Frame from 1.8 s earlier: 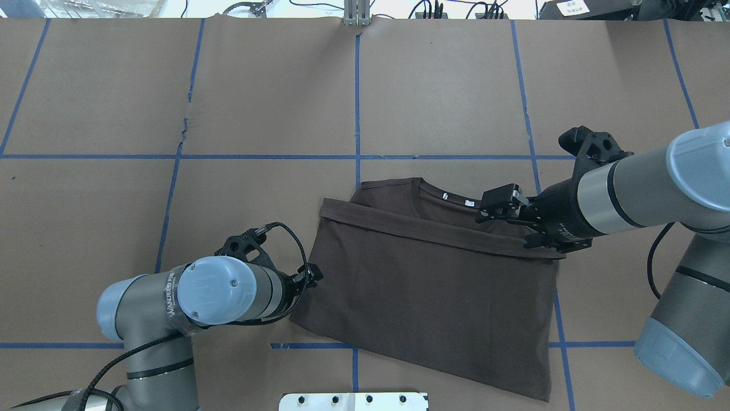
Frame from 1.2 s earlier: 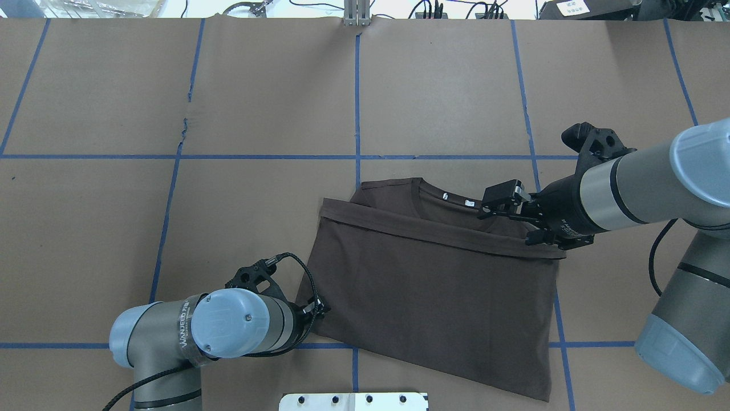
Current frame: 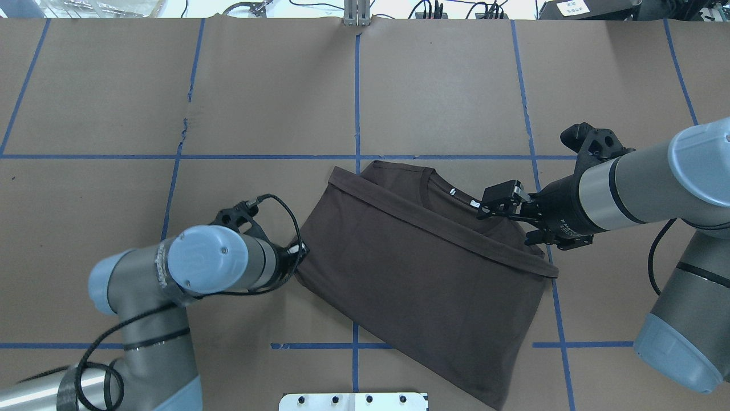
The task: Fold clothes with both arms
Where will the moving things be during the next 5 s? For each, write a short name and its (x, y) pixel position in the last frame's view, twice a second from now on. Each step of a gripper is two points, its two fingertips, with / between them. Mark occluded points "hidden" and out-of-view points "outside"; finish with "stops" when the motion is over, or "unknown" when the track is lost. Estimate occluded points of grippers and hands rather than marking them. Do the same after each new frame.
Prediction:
dark brown T-shirt: (425, 273) (403, 246) (381, 219) (358, 192) stops
robot's left gripper: (291, 266)/(292, 266) (267, 181)/(268, 181) (284, 118)/(285, 118) (305, 92)/(306, 92) (286, 72)/(308, 67) (258, 83)/(298, 76) (256, 109)/(298, 103) (248, 123)/(289, 118) (247, 133)/(289, 128) stops
robot's right gripper: (480, 215)/(523, 238) (478, 214)/(522, 237) (477, 214)/(521, 237) (468, 210)/(512, 234) (463, 218)/(506, 240) (445, 223)/(490, 236) (423, 241)/(470, 242) (399, 268)/(445, 265) (380, 271)/(424, 266) (393, 273)/(435, 266) (407, 271)/(449, 262)

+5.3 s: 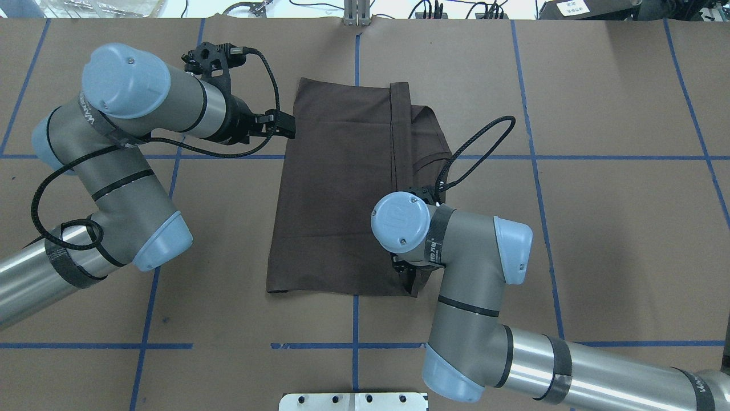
robot's left gripper: (250, 138)/(292, 133) (257, 143)/(298, 137) (258, 144)/(299, 138) (257, 144)/(299, 138) (258, 143)/(300, 138) (258, 144)/(300, 138) (258, 144)/(300, 138) (265, 152)/(307, 146) stops
robot's right gripper: (419, 267)/(460, 257) (469, 265)/(512, 252) (425, 246)/(469, 233) (378, 254)/(420, 240) (388, 265)/(428, 251) (397, 268)/(437, 253) (406, 264)/(445, 250) (445, 251)/(486, 237) (475, 230)/(520, 217) (405, 189)/(446, 178) (395, 181)/(434, 170)

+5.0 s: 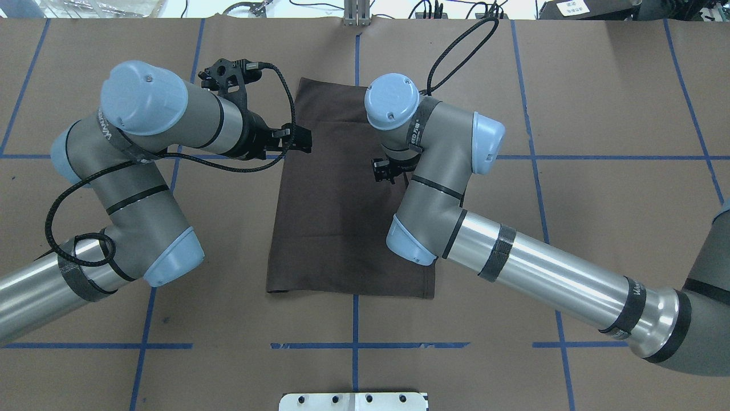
robot's left gripper: (267, 154)/(308, 147) (267, 154)/(308, 148) (269, 153)/(311, 146) (267, 159)/(308, 150) (267, 231)/(308, 212) (263, 286)/(302, 261) (258, 285)/(296, 261) (257, 282)/(292, 261) (265, 279)/(293, 262) stops
robot's right gripper: (395, 181)/(434, 170) (412, 185)/(450, 174) (447, 169)/(486, 157) (439, 151)/(480, 140) (422, 168)/(468, 164) (405, 197)/(454, 200) (401, 202)/(450, 205) stops

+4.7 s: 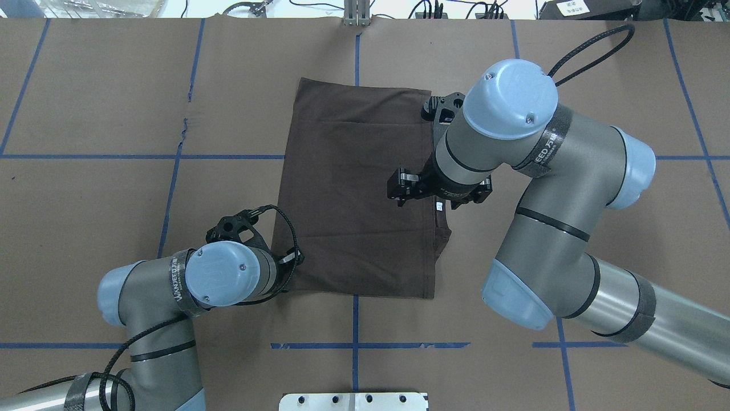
robot's left gripper: (270, 278)/(290, 265) (262, 282)/(292, 264) (263, 282)/(292, 264) (265, 283)/(293, 267) (272, 282)/(290, 271) (283, 280)/(285, 279) (287, 277)/(288, 277) stops
robot's right gripper: (401, 202)/(450, 205) (401, 202)/(450, 205) (401, 202)/(450, 205) (401, 202)/(450, 204) (401, 201)/(450, 204) (402, 201)/(451, 204) (406, 211)/(453, 223) (398, 242)/(437, 268) (410, 266)/(447, 292) stops

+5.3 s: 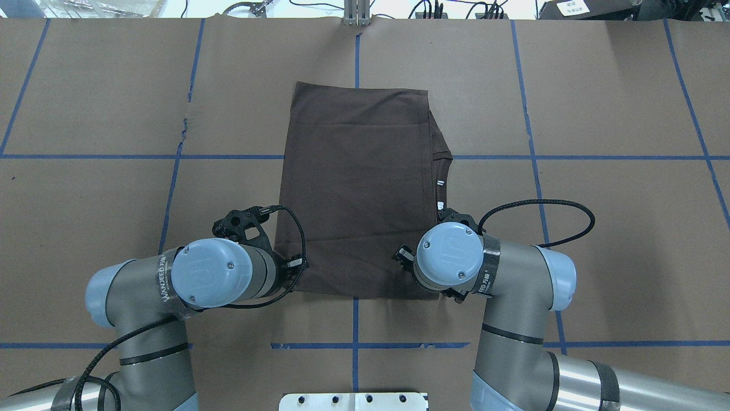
dark brown T-shirt: (362, 192) (362, 192) (362, 192) (362, 192) (362, 192) (362, 192) (362, 193) (354, 214) (346, 238) (339, 256) (344, 226)
robot's left gripper: (286, 273)/(287, 273) (286, 273)/(287, 272) (286, 273)/(287, 273) (286, 273)/(287, 273) (286, 273)/(287, 273) (286, 273)/(287, 273) (287, 274)/(288, 273) (287, 277)/(289, 276) (276, 322)/(278, 322) (280, 356)/(282, 355) (275, 292)/(276, 291)
robot's right gripper: (408, 266)/(444, 290) (403, 264)/(439, 289) (402, 264)/(438, 288) (407, 265)/(442, 289) (408, 267)/(440, 288) (408, 269)/(430, 284) (412, 273)/(414, 275) (409, 273)/(411, 275) (406, 298)/(408, 300) (397, 306)/(399, 307) (406, 247)/(409, 248)

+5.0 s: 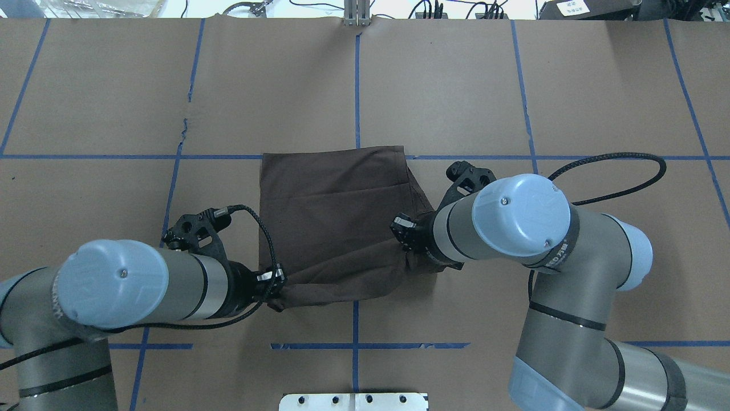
dark brown T-shirt: (344, 226) (347, 211) (348, 205) (345, 194) (339, 178) stops
robot's left gripper: (275, 292)/(276, 291) (272, 234)/(273, 233) (276, 200)/(277, 199) (270, 162)/(271, 161) (219, 87)/(239, 76) (208, 87)/(245, 68) (199, 98)/(237, 83) (184, 91)/(223, 77) (176, 94)/(216, 80) stops
robot's right gripper: (406, 247)/(409, 248) (402, 209)/(404, 210) (393, 185)/(395, 186) (391, 145)/(393, 147) (406, 85)/(430, 104) (408, 69)/(441, 93) (367, 105)/(408, 119) (325, 156)/(367, 157) (329, 164)/(368, 164) (342, 152)/(380, 151) (359, 123)/(396, 123)

